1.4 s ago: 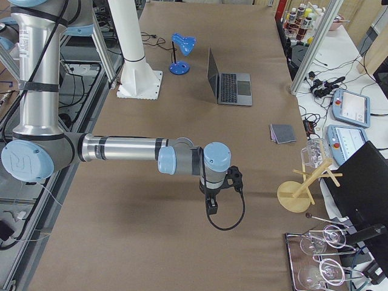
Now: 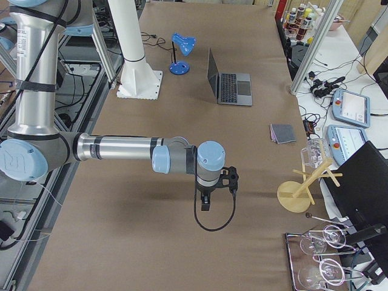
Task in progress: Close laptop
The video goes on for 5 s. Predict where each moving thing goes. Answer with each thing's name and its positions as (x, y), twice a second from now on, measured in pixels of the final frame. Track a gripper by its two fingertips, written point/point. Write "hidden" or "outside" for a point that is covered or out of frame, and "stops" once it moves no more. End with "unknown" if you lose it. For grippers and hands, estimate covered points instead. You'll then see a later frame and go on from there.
robot's left gripper: outside outside outside (214, 1)/(213, 4) (206, 19)/(206, 22) (203, 35)/(203, 36) (200, 45)/(200, 45) (201, 50)/(201, 50) (202, 53)/(202, 53) (204, 54)/(204, 54) (208, 54)/(208, 54)
robot's right gripper: (204, 184)/(204, 205) (202, 182)/(202, 203) (203, 170)/(204, 190) (200, 127)/(202, 145) (195, 93)/(196, 106) (189, 83)/(188, 86) (186, 79)/(186, 79) (196, 75)/(196, 75) (200, 76)/(200, 76) (202, 76)/(202, 76) (208, 76)/(208, 76)

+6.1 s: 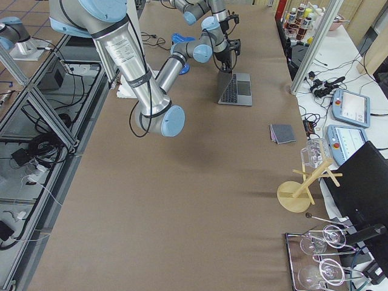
robot's left gripper: (228, 54)/(228, 54) (240, 60)/(240, 60) (245, 68)/(245, 68) (246, 72)/(246, 72) (245, 71)/(245, 71) (240, 45)/(240, 45) (229, 16)/(229, 16) outside/(219, 3) outside stops
robot's right gripper: (231, 73)/(231, 73) (245, 80)/(245, 80) (249, 88)/(249, 88) (247, 93)/(247, 93) (247, 95)/(247, 95) (247, 102)/(247, 102) (229, 132)/(229, 132) (215, 167)/(216, 174) (207, 182)/(210, 201) (204, 184)/(207, 205) (204, 183)/(208, 204)

